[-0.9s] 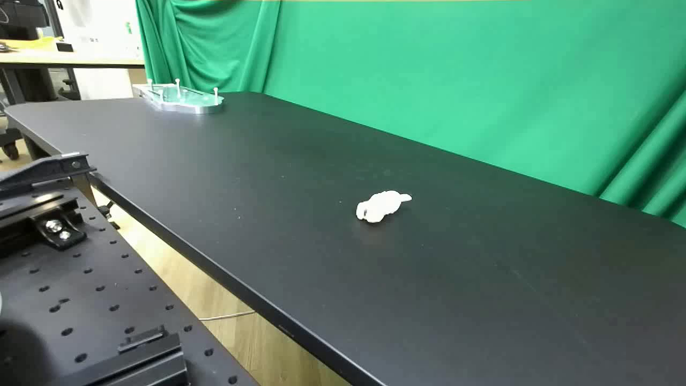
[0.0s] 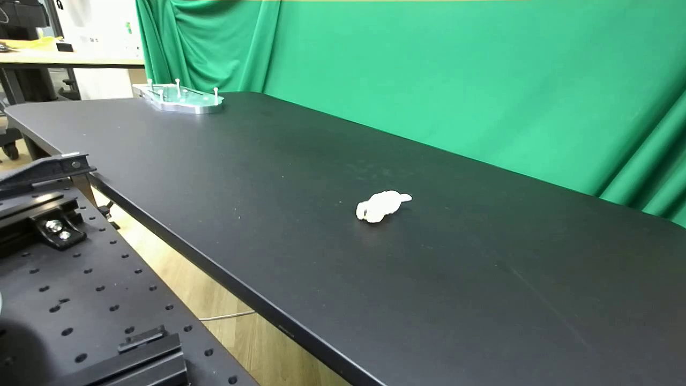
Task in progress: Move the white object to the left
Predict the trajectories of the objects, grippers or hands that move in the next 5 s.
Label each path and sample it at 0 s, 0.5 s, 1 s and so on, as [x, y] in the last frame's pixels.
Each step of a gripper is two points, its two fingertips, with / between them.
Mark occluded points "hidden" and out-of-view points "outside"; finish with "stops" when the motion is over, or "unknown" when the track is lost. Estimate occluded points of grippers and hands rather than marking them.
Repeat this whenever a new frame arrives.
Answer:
gripper: outside [264, 30]/[240, 28] [288, 97]/[271, 87] [334, 106]/[320, 91] [364, 121]/[328, 102] [374, 130]/[332, 110] [382, 142]/[339, 121] [419, 175]/[369, 150] [425, 198]/[376, 171] [415, 208]/[369, 182] [403, 219]/[373, 201]

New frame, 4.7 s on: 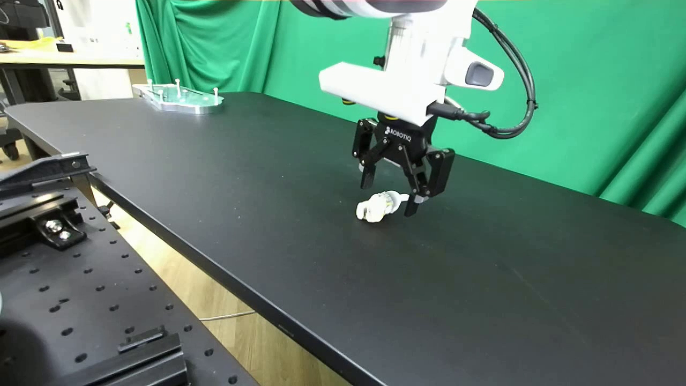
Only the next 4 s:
small white plush toy: [382, 206] [375, 189] [369, 173] [349, 155] [314, 141] [311, 151] [312, 160] stops
gripper: [410, 214]/[368, 190] [398, 218]/[379, 206] [397, 202]/[381, 193] [354, 155]/[340, 149] [320, 145]/[307, 140] [318, 158]/[305, 153] [321, 163]/[304, 157] [329, 156]/[295, 144] [318, 135]/[283, 124]

